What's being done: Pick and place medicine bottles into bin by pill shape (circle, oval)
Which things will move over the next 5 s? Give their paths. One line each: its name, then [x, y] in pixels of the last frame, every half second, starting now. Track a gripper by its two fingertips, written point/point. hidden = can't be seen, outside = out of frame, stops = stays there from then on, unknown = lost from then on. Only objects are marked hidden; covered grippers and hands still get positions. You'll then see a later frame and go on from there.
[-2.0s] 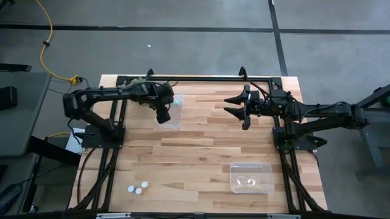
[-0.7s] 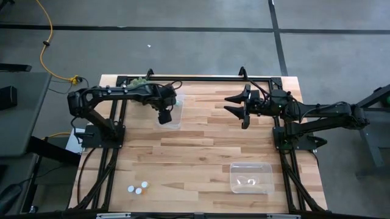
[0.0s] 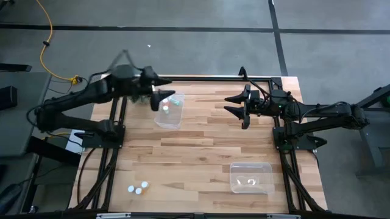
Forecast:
yellow pill bottle with white cap: [146, 185] [146, 185] [146, 185] [146, 185] [146, 185] [146, 185] [146, 185] [146, 185] [146, 185] [146, 185] [150, 171]
robot's left gripper: [172, 82]/[175, 91] [168, 98]/[169, 107] [168, 98]/[169, 108] [168, 98]/[169, 108] [171, 113]/[171, 124] [158, 154]/[157, 166] [148, 177]/[147, 189] [145, 180]/[144, 191] [145, 179]/[145, 189] [145, 182]/[145, 187] [153, 168]/[153, 173]

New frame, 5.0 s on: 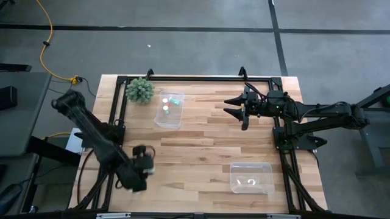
yellow pill bottle with white cap: [150, 171] [185, 122] [194, 115] [195, 114] [194, 112] [193, 109] hidden hidden hidden hidden hidden
robot's left gripper: [153, 168]/[153, 173] [182, 121]/[183, 126] [191, 114]/[192, 118] [191, 113]/[192, 117] [191, 113]/[192, 117] [181, 101]/[183, 105] [167, 108]/[168, 112] [171, 115]/[171, 119] [170, 113]/[171, 117] [170, 112]/[171, 118] [173, 105]/[174, 113]
robot's right gripper: [223, 109]/[224, 102] [223, 109]/[224, 103] [222, 118]/[222, 111] [215, 124]/[214, 117] stops

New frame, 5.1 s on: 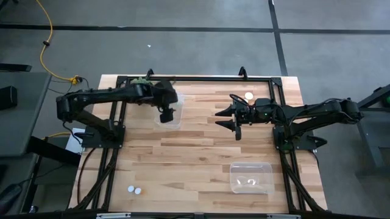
robot's left gripper: [174, 101]/[175, 110] [177, 91]/[180, 101] [179, 113]/[180, 123] [179, 113]/[180, 123] [179, 113]/[180, 123] [179, 113]/[180, 123] [178, 112]/[180, 123] [178, 112]/[180, 123] [178, 112]/[180, 123] [178, 112]/[180, 123] [175, 105]/[175, 116]
robot's right gripper: [215, 122]/[215, 115] [215, 121]/[215, 114] [215, 120]/[215, 113] [215, 120]/[215, 113] [215, 120]/[215, 113] [237, 98]/[243, 96] [245, 103]/[251, 104] [242, 101]/[248, 102] [242, 101]/[248, 102] [243, 101]/[247, 102] [239, 103]/[242, 103]

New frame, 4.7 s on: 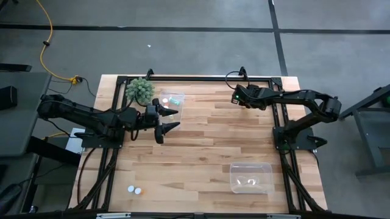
amber pill bottle with white cap: hidden hidden [216, 121] hidden hidden hidden hidden hidden [177, 114] stops
robot's left gripper: [178, 112]/[180, 123] [172, 100]/[174, 111] [173, 109]/[176, 119] [173, 106]/[175, 116] [157, 91]/[157, 102] [157, 90]/[157, 100] [157, 90]/[157, 100] [157, 90]/[157, 100] [157, 90]/[157, 100] [159, 93]/[160, 103] [166, 97]/[168, 108]
robot's right gripper: [242, 102]/[246, 103] [232, 101]/[235, 101] [219, 118]/[220, 115] [216, 116]/[218, 113] [187, 104]/[188, 100] [177, 106]/[179, 103] [177, 112]/[179, 109] [177, 112]/[179, 109] [177, 113]/[180, 107] [201, 110]/[205, 103] [220, 111]/[221, 105]

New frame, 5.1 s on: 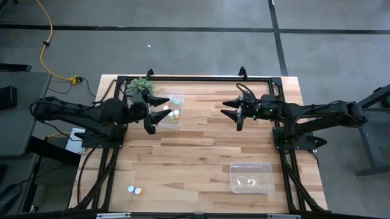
robot's left gripper: [170, 100]/[171, 110] [176, 107]/[177, 117] [176, 114]/[177, 125] [166, 142]/[163, 155] [145, 189]/[140, 202] [141, 184]/[139, 196] [139, 186]/[138, 197] [139, 187]/[137, 197] [139, 188]/[138, 195] [141, 184]/[141, 189] [173, 136]/[174, 142]

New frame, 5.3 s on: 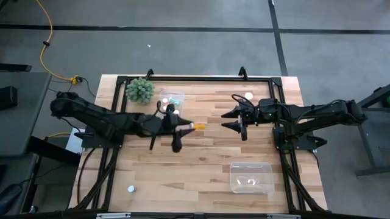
orange pill bottle with white cap: [197, 126] [199, 119] [194, 116] hidden hidden hidden hidden hidden hidden hidden hidden
robot's left gripper: [194, 123]/[195, 128] [195, 115]/[196, 119] [191, 113]/[192, 118] [160, 107]/[160, 111] [163, 112]/[162, 116] [163, 114]/[163, 118] [164, 113]/[164, 118] [167, 106]/[167, 115] [179, 90]/[181, 99] [179, 107]/[180, 117] [179, 107]/[180, 117]

